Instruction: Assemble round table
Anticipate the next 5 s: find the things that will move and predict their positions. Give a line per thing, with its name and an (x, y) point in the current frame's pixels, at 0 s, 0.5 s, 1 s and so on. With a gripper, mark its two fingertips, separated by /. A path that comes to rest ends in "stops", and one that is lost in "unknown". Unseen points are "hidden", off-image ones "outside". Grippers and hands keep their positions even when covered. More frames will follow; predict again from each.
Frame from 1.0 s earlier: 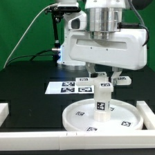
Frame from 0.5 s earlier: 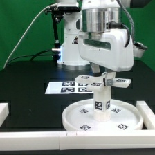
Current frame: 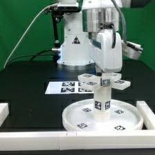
gripper: (101, 80)/(105, 85) (100, 69)/(114, 74) (94, 68)/(121, 68) (91, 72)/(119, 70) (91, 75)/(118, 73) (91, 80)/(118, 78) (92, 84)/(118, 82) (94, 83)/(112, 82) (94, 82)/(112, 84) (97, 81)/(109, 85) (101, 81)/(106, 85)

